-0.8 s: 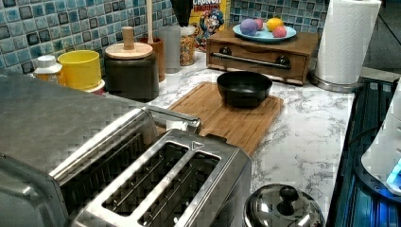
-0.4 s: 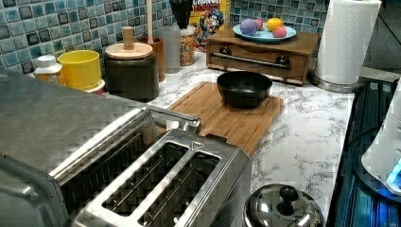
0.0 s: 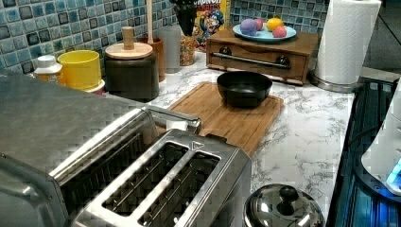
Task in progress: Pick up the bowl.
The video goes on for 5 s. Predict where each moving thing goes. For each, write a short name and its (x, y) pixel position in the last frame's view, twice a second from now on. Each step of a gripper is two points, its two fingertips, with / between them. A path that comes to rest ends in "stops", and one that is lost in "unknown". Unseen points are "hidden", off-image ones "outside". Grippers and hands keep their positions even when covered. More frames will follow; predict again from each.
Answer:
black bowl: (244, 89) (244, 89) (244, 89) (244, 89) (244, 89) (244, 89) (244, 89) (243, 88) (241, 87) (239, 87) (239, 82)
black robot gripper: (186, 36)/(190, 35) (211, 51)/(217, 52) (232, 54)/(244, 54) (253, 58)/(271, 57) (258, 66)/(276, 65) (258, 76)/(275, 76) (258, 81)/(274, 82) (260, 85)/(271, 87) (262, 84)/(267, 87) (262, 81)/(265, 84) (263, 73)/(266, 76)

